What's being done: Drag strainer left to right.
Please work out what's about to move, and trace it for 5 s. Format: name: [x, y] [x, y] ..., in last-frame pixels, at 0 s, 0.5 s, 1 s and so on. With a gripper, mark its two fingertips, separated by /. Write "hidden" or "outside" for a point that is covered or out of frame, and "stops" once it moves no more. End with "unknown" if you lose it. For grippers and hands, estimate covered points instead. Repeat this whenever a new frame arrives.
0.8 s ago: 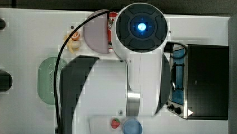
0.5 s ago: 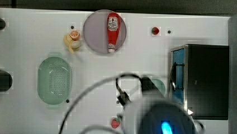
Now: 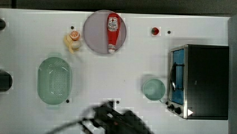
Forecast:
green oval strainer: [55, 81] [55, 81] [55, 81] [55, 81] [55, 81] [56, 81] [59, 81] [70, 80] [84, 81] [98, 79] [109, 77]
gripper: outside/[112, 110] [71, 98]/[54, 84] [52, 98]/[41, 83] [54, 90]/[50, 74] [65, 95]/[64, 80] [69, 89]/[68, 74] [70, 86]/[70, 71] [82, 87]/[83, 72] [96, 88]/[97, 73] [110, 85]/[112, 70] [122, 82]/[123, 67]

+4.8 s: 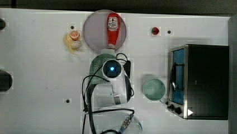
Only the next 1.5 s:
green oval strainer: [106, 77] [115, 78] [123, 78] [131, 78]
gripper: [117, 84]/[118, 69] [128, 82]/[129, 67] [135, 85]/[135, 70] [142, 85]/[141, 70]

